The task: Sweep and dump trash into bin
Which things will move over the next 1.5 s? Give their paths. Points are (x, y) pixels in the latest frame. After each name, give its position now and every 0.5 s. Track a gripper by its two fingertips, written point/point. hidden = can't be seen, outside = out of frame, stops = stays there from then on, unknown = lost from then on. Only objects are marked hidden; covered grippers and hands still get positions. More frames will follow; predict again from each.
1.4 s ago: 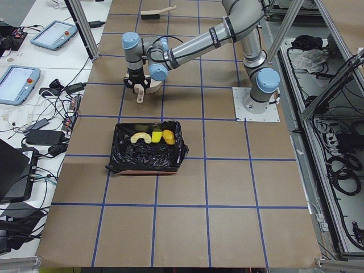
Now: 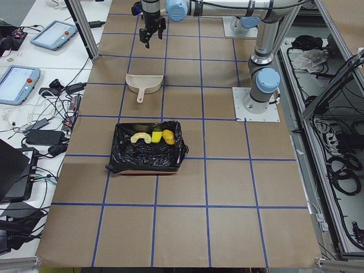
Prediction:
robot's left gripper: (148, 49)/(160, 40) (158, 44)/(164, 33) (164, 45)/(168, 34) (168, 43)/(171, 31)

